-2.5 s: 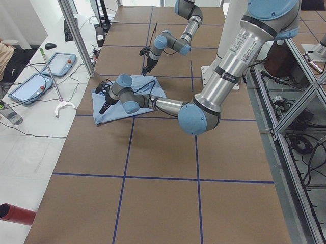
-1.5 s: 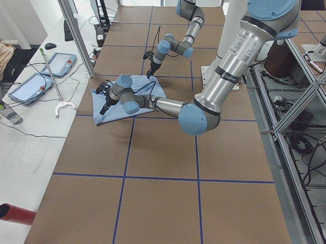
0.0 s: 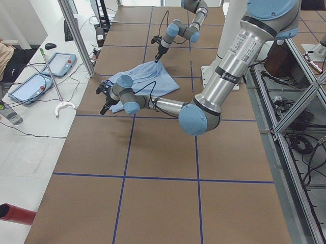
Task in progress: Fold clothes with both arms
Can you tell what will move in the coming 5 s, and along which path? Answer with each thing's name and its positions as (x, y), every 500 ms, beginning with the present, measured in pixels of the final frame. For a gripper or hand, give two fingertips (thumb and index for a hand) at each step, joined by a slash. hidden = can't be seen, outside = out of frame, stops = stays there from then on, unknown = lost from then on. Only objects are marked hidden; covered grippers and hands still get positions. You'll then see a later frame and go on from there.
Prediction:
light blue shirt: (145, 84) (153, 79) (159, 76) stops
robot's right gripper: (156, 63)/(156, 63) (172, 59)/(172, 59) (183, 63)/(183, 62) (185, 65)/(186, 62) (186, 65)/(186, 61) (186, 66)/(185, 63) (184, 66)/(184, 64) (183, 66)/(182, 65) (182, 66)/(182, 66) (181, 62)/(181, 62) (185, 60)/(185, 60)

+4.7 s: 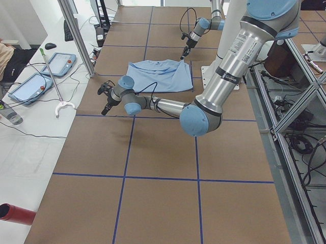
robot's left gripper: (103, 114)/(110, 105) (103, 114)/(110, 105) (104, 113)/(111, 104) (114, 108)/(120, 98) (152, 96)/(154, 84) (179, 92)/(178, 81) (189, 90)/(187, 82) (194, 88)/(191, 80) (194, 87)/(192, 80) (194, 87)/(192, 81) (195, 87)/(193, 83)
robot's right gripper: (181, 60)/(181, 60) (188, 60)/(188, 60) (190, 61)/(190, 61) (185, 57)/(186, 55) (182, 54)/(183, 53) stops

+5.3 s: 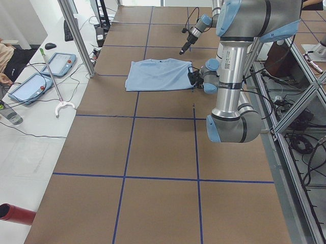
robot's left gripper: (195, 86)/(194, 83) (195, 86)/(193, 83) (194, 86)/(193, 84) (193, 85)/(193, 85) (193, 85)/(193, 85) (193, 85)/(193, 85) (193, 84)/(193, 84) (193, 84)/(193, 84) (193, 84)/(193, 84) (193, 83)/(193, 83) (195, 75)/(195, 75)
robot's right gripper: (180, 55)/(182, 54) (180, 55)/(182, 54) (180, 56)/(182, 55) (180, 58)/(183, 58) (181, 60)/(185, 59) (182, 62)/(186, 61) (182, 63)/(186, 61) (182, 63)/(185, 62) (183, 64)/(185, 63) (184, 63)/(184, 63) (184, 56)/(184, 56)

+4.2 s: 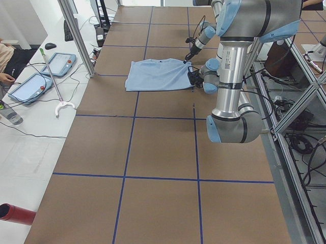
light blue shirt: (160, 75) (162, 74) (164, 74) (170, 74) (172, 75) (169, 77) (166, 78) (165, 78) stops
hand on the left: outside outside outside outside (33, 41)/(36, 39) (23, 36)/(25, 32) (13, 30)/(16, 25) (8, 21)/(13, 19) (5, 20)/(9, 17) (3, 20)/(5, 17) (2, 19)/(3, 16)
hand on the right: (12, 78)/(15, 80) (13, 78)/(16, 80) (14, 77)/(16, 80) (22, 70)/(25, 71) (27, 65)/(30, 66) stops
robot's left gripper: (193, 84)/(193, 84) (193, 80)/(193, 80) (197, 69)/(197, 69) (202, 60)/(202, 60) (194, 64)/(194, 63) (179, 69)/(179, 69) (165, 73)/(165, 73) (152, 78)/(152, 78) (149, 85)/(149, 85) stops
robot's right gripper: (184, 64)/(184, 64) (184, 61)/(184, 61) (185, 51)/(185, 51) (189, 42)/(189, 42) (182, 49)/(182, 49) (170, 52)/(170, 52) (162, 58)/(162, 58) (160, 59)/(161, 59) (159, 60)/(160, 60) (154, 61)/(154, 61) (151, 62)/(152, 61)

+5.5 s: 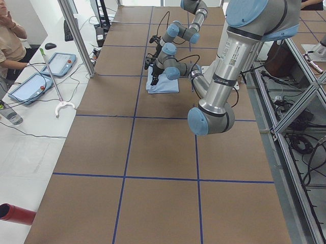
robot's left gripper: (151, 85)/(152, 77) (152, 84)/(154, 74) (152, 84)/(154, 74) (152, 84)/(154, 74) (153, 84)/(154, 74) (153, 86)/(154, 76) (155, 91)/(156, 82) (154, 92)/(154, 84) (143, 94)/(144, 85) (130, 95)/(131, 87) (128, 95)/(131, 86)
robot's right gripper: (151, 64)/(154, 61) (158, 68)/(160, 62) (159, 70)/(161, 63) (158, 70)/(159, 62) (150, 65)/(151, 57) (145, 64)/(147, 56) (144, 63)/(146, 55) (143, 62)/(145, 55) (143, 62)/(145, 54) (145, 61)/(147, 54) (153, 67)/(154, 60)

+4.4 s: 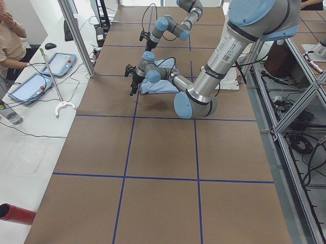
robot's right gripper: (144, 61)/(146, 53) (152, 66)/(153, 59) (155, 69)/(157, 61) (156, 70)/(157, 65) (158, 71)/(158, 66) (158, 70)/(158, 67) (155, 67)/(155, 67) (147, 64)/(147, 63) (141, 68)/(142, 63) (145, 68)/(147, 60) (152, 70)/(154, 64)

